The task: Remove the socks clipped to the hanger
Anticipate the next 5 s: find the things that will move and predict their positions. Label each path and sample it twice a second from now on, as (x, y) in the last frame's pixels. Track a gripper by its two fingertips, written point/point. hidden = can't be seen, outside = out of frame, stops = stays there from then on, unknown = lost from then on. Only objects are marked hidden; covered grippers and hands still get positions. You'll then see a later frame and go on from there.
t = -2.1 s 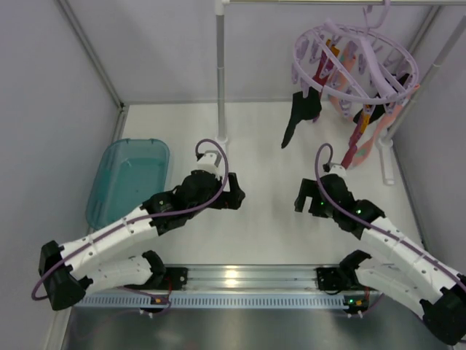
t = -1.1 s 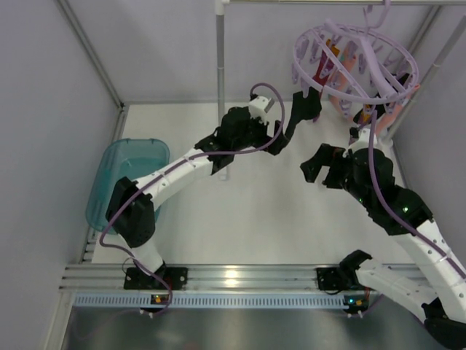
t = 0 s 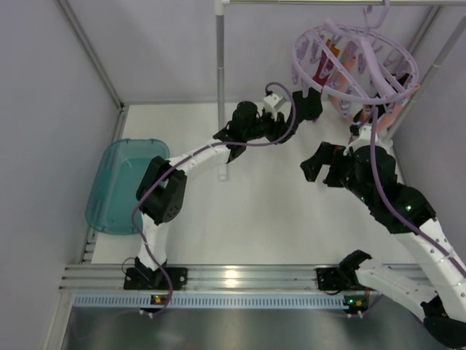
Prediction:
black sock: (303, 112) (306, 124) (313, 129) (312, 133) (312, 137) (317, 144) (318, 145) stops
maroon sock with orange cuff: (355, 142) (355, 146) (365, 144) (378, 139) (374, 144) (381, 133) stops
robot's left gripper: (292, 130)/(294, 133) (295, 153)/(295, 153) (299, 157)/(299, 157) (296, 163)/(296, 163) (298, 169)/(298, 169) (301, 176)/(301, 176) stops
robot's right gripper: (303, 163)/(330, 166) (307, 148)/(334, 155) (326, 129)/(351, 139) (323, 126)/(347, 132) (320, 120)/(341, 125) (321, 117)/(340, 122) (326, 111)/(340, 116) (321, 107)/(336, 111) (323, 108)/(337, 111) (327, 108)/(338, 110) (329, 108)/(338, 110)

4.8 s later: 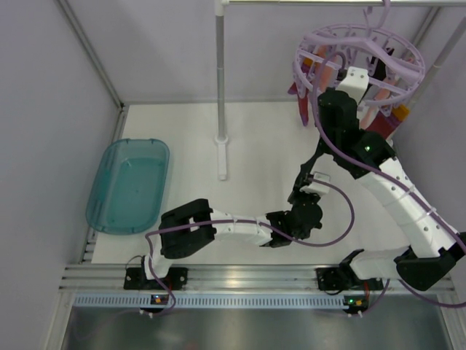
black sock: (319, 148) (319, 148) (319, 147) (320, 147) (320, 147) (322, 148) (322, 149) (322, 149) (321, 154) (309, 176) (283, 187)
robot's left gripper: (303, 179)/(303, 179) (304, 177)/(304, 177) (304, 177)/(304, 177) (304, 177)/(304, 177) (304, 176)/(305, 176) (305, 176)/(305, 176) (305, 176)/(305, 176) (305, 176)/(305, 176) (304, 176)/(304, 176) (304, 176)/(304, 176) (281, 171)/(281, 171)
robot's right gripper: (329, 108)/(338, 110) (327, 108)/(336, 110) (327, 108)/(336, 109) (322, 107)/(344, 112) (326, 110)/(342, 113) (333, 109)/(344, 112) (331, 109)/(349, 113) (334, 109)/(346, 112) (336, 109)/(346, 112) (340, 109)/(342, 109) (335, 110)/(345, 112)

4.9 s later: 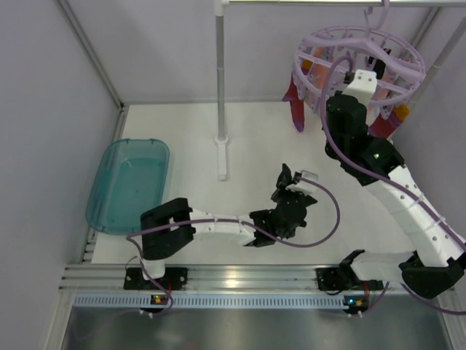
black sock: (288, 188) (246, 177) (201, 164) (164, 161) (149, 165) (147, 167) (141, 168) (144, 173) stops
maroon sock with orange cuff: (382, 130) (388, 125) (388, 126) (388, 127) (386, 128) (385, 128) (387, 128) (389, 127) (391, 125) (394, 126) (391, 130)
robot's left gripper: (286, 175)/(286, 176) (242, 143)/(242, 143) (191, 143)/(191, 143) (145, 159)/(145, 159) (134, 168)/(134, 168) (128, 168)/(128, 168) (124, 170)/(124, 170) (120, 174)/(134, 164) (121, 166)/(143, 150) (207, 157)/(233, 155) (225, 167)/(251, 168)
robot's right gripper: (337, 110)/(343, 111) (320, 111)/(352, 116) (317, 120)/(351, 125) (313, 125)/(347, 129) (311, 126)/(345, 129) (312, 127)/(346, 129) (315, 128)/(350, 131) (313, 128)/(347, 130) (313, 137)/(346, 139) (331, 119)/(368, 125) (329, 96)/(366, 103)

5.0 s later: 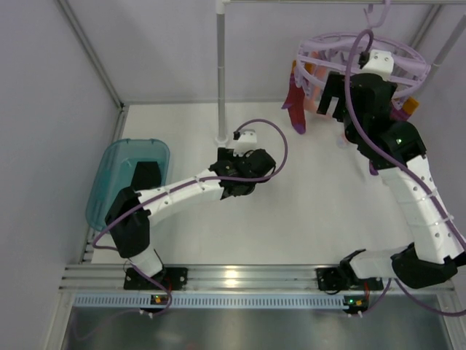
maroon sock with orange cuff: (391, 130) (375, 131) (351, 155) (332, 143) (319, 141) (320, 140) (329, 144) stops
lilac round clip hanger: (362, 66) (355, 58) stops
robot's left gripper: (225, 167)/(251, 168) (224, 167)/(251, 167) (225, 167)/(252, 167) (274, 142)/(299, 151) (300, 119)/(318, 131) (319, 153)/(319, 153) (329, 166)/(329, 166) (321, 162)/(321, 162) (317, 166)/(317, 166) stops
robot's right gripper: (329, 96)/(365, 103) (296, 94)/(329, 97) (284, 106)/(313, 104) (326, 110)/(360, 114) (331, 111)/(365, 115) (330, 116)/(364, 122) (334, 116)/(364, 124) (338, 111)/(361, 116) (352, 105)/(366, 109) (353, 105)/(361, 107) (348, 105)/(355, 106)

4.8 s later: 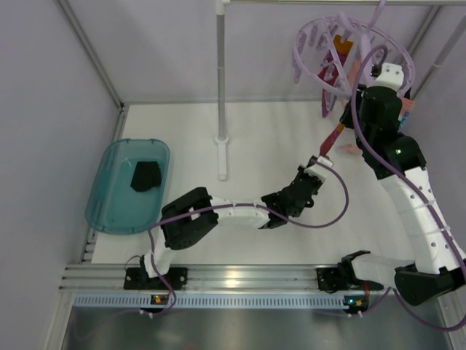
maroon sock with orange cuff: (328, 146) (329, 146) (330, 145) (326, 146) (328, 152) (331, 156) (331, 156) (331, 157) (331, 157) (331, 157) (322, 160)
robot's left gripper: (317, 166)/(317, 166) (316, 165)/(316, 165) (316, 165)/(316, 165) (315, 165)/(316, 165) (323, 169)/(323, 169) stops
robot's right gripper: (349, 105)/(357, 107) (343, 103)/(361, 108) (347, 105)/(360, 109) (344, 102)/(361, 106) (340, 102)/(357, 107) (341, 102)/(357, 107) (346, 103)/(362, 107) (345, 104)/(362, 108) (339, 104)/(356, 108) (343, 103)/(357, 106) (350, 102)/(352, 102)

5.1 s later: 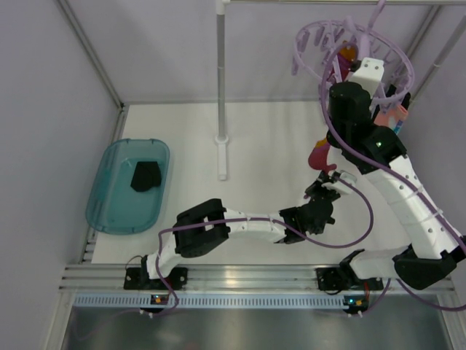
maroon sock with orange cuff: (320, 160) (294, 179) (247, 159) (203, 153) (165, 155) (159, 162) (150, 174) (143, 186) (138, 189) (134, 188) (133, 188)
lilac round clip hanger: (354, 61) (360, 65) (361, 68) (366, 69) stops
robot's left gripper: (324, 172)/(324, 172) (302, 175)/(302, 176) (255, 152)/(255, 152) (195, 137)/(195, 137) (160, 141)/(160, 141) (161, 145)/(161, 145) (135, 163)/(135, 163) (136, 178)/(149, 167) (136, 158)/(158, 143) (193, 146)/(220, 143) (253, 149)/(281, 156)
robot's right gripper: (350, 102)/(352, 102) (334, 101)/(366, 108) (327, 110)/(363, 115) (323, 119)/(359, 122) (321, 119)/(356, 122) (318, 122)/(353, 124) (318, 123)/(352, 125) (317, 123)/(352, 125) (319, 124)/(353, 125) (320, 124)/(355, 126) (330, 122)/(367, 126)

